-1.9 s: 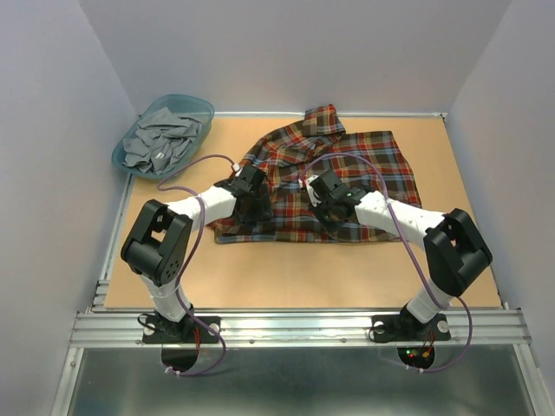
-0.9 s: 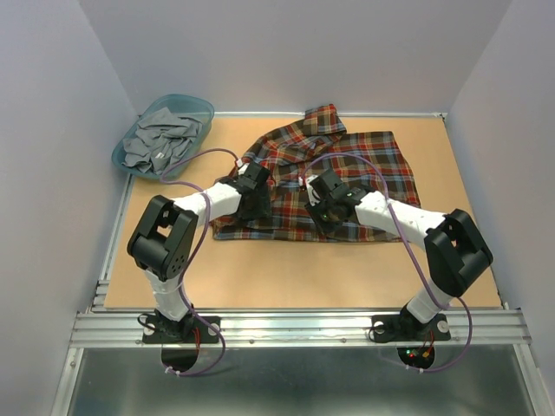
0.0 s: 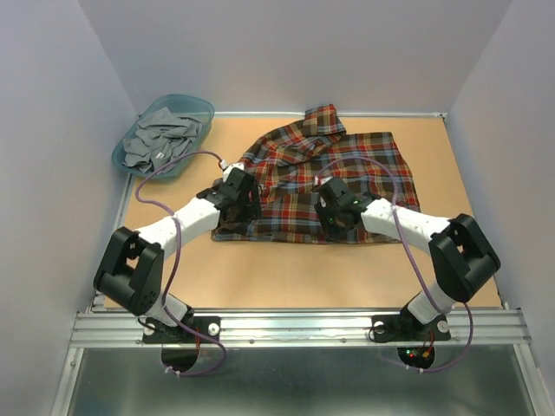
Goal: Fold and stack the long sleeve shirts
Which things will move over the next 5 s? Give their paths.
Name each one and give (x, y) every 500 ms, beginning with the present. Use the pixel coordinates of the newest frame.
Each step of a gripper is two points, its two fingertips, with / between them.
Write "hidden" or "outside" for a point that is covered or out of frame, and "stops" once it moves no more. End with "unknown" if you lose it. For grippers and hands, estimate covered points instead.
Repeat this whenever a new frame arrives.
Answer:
robot's left gripper: (232, 218)/(256, 215) (231, 229)/(254, 226) (230, 232)/(254, 229) (229, 232)/(253, 230) (229, 231)/(253, 229) (227, 234)/(251, 231) (226, 239)/(249, 235) (224, 238)/(248, 233) (245, 217)/(264, 212) (242, 226)/(256, 218) (215, 239)/(231, 228)
robot's right gripper: (327, 233)/(335, 230) (385, 204)/(401, 212) (400, 215)/(414, 225) (397, 217)/(405, 223) (401, 218)/(401, 218) (402, 196)/(402, 196) (404, 189)/(404, 189) (398, 185)/(415, 194) (367, 183)/(381, 191) (383, 197)/(392, 207) (391, 195)/(402, 206)

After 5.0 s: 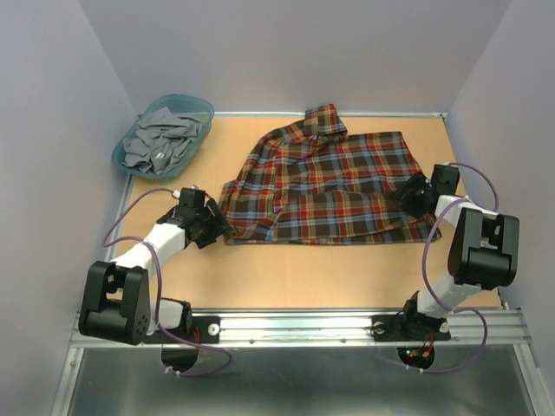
red plaid long sleeve shirt: (331, 187) (331, 187) (330, 192) (324, 212) (323, 217) (323, 220) (322, 223) stops
robot's left gripper: (215, 239)/(231, 228) (220, 204)/(240, 195) (222, 221)/(242, 213) (208, 235)/(229, 223) (233, 195)/(254, 187) (240, 196)/(261, 190) (227, 210)/(247, 201) (231, 164)/(250, 159) (236, 169)/(252, 169) (239, 174)/(253, 174) (246, 172)/(246, 172)
robot's right gripper: (391, 195)/(402, 206) (336, 192)/(354, 196) (321, 221)/(341, 220) (325, 255)/(346, 253) (362, 198)/(382, 205) (386, 211)/(401, 224) (400, 221)/(414, 236) (415, 176)/(430, 189) (407, 182)/(422, 195) (405, 185)/(420, 198) (410, 180)/(426, 190)

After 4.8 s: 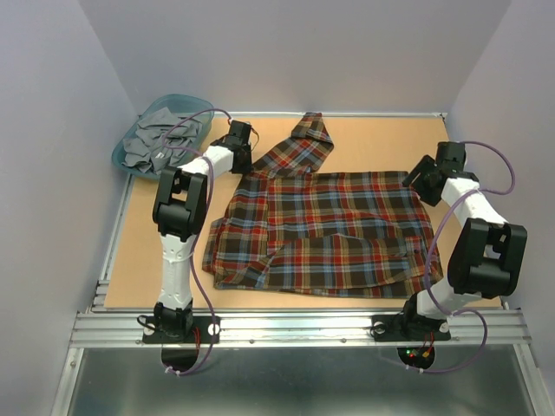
red plaid long sleeve shirt: (321, 224) (321, 224) (321, 224) (320, 223) (319, 221) (318, 217) (317, 210) (316, 215) (315, 219) (314, 227) (314, 228)
robot's left gripper: (245, 173)/(247, 173) (245, 173)/(245, 173) (245, 172)/(245, 172) (240, 172)/(240, 172) (237, 171)/(237, 171) (232, 170)/(232, 170) (227, 155)/(227, 155) (223, 166)/(223, 166) (219, 174)/(219, 174) (219, 193)/(219, 193) (221, 206)/(221, 206)
robot's right gripper: (407, 185)/(422, 197) (405, 170)/(421, 176) (396, 178)/(412, 182) (394, 173)/(407, 175) (401, 174)/(401, 174) (405, 167)/(405, 167) (412, 155)/(412, 155) (411, 172)/(411, 172) (417, 178)/(417, 178) (417, 204)/(417, 204) (417, 209)/(417, 209)

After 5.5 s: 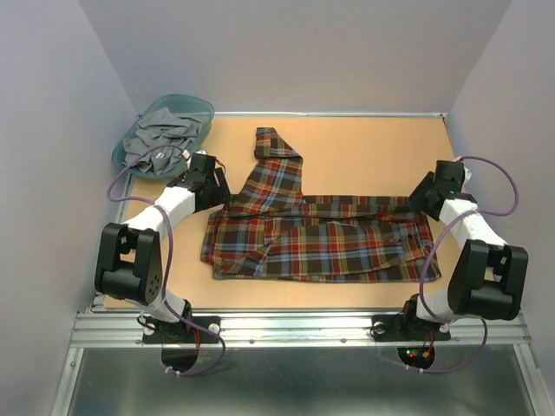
red plaid long sleeve shirt: (314, 229) (314, 229) (314, 229) (314, 229) (314, 229) (314, 229) (314, 229) (315, 230) (320, 237) stops
robot's left gripper: (205, 206)/(227, 199) (223, 176)/(244, 171) (230, 191)/(251, 188) (227, 193)/(247, 190) (236, 161)/(256, 156) (251, 156)/(267, 149) (261, 156)/(262, 156) (260, 154)/(260, 154) (267, 191)/(267, 191) (235, 233)/(235, 233) (223, 250)/(223, 250)
robot's right gripper: (414, 200)/(428, 210) (397, 186)/(414, 195) (357, 193)/(374, 197) (349, 220)/(366, 223) (346, 225)/(364, 228) (344, 220)/(367, 222) (346, 214)/(369, 217) (351, 210)/(375, 214) (350, 199)/(374, 203) (345, 206)/(368, 209) (343, 234)/(363, 237)

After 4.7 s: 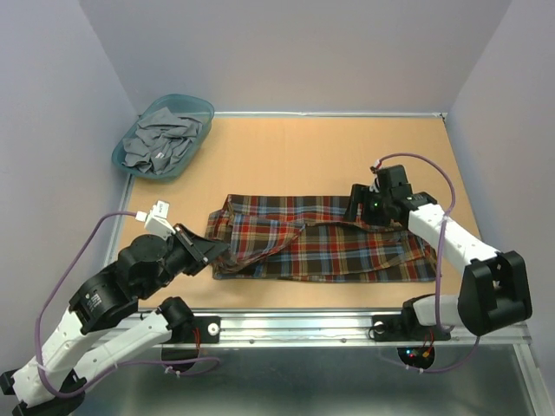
robot's left gripper: (228, 245)/(228, 245) (226, 246)/(226, 246) (268, 205)/(268, 205) (352, 211)/(352, 211) (330, 205)/(348, 224) (244, 193)/(268, 194) (225, 212)/(245, 207) (224, 214)/(244, 208) (224, 208)/(243, 203) stops
robot's right gripper: (342, 219)/(363, 223) (344, 237)/(363, 240) (354, 212)/(377, 217) (379, 200)/(403, 212) (380, 202)/(406, 216) (373, 216)/(387, 222) (385, 232)/(397, 239) (373, 207)/(394, 216) (348, 209)/(365, 216) (351, 218)/(356, 220) (361, 210)/(361, 210)

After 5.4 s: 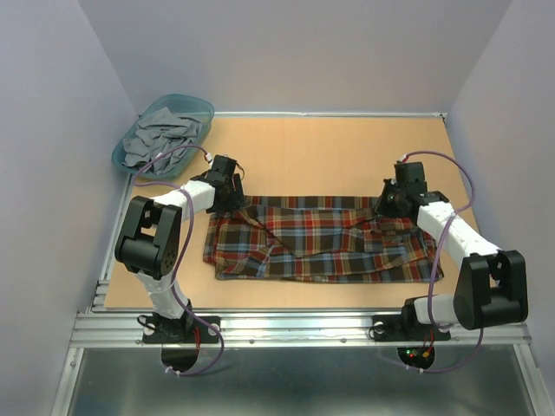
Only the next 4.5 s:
red plaid long sleeve shirt: (323, 239) (323, 239) (323, 239) (323, 239) (323, 239) (323, 238) (323, 236) (323, 239) (323, 235) (324, 227)
robot's left gripper: (219, 209)/(238, 205) (217, 203)/(238, 199) (223, 196)/(241, 190) (241, 221)/(256, 216) (250, 222)/(250, 222) (247, 224)/(248, 223) (227, 200)/(245, 195) (249, 195)/(259, 192) (257, 201)/(266, 198) (264, 174)/(275, 170)
robot's right gripper: (377, 210)/(377, 210) (382, 205)/(382, 205) (378, 203)/(378, 203) (376, 201)/(376, 201) (378, 201)/(378, 201) (370, 175)/(370, 175) (345, 181)/(345, 181) (339, 205)/(339, 205) (335, 206)/(335, 206) (321, 192)/(321, 192)

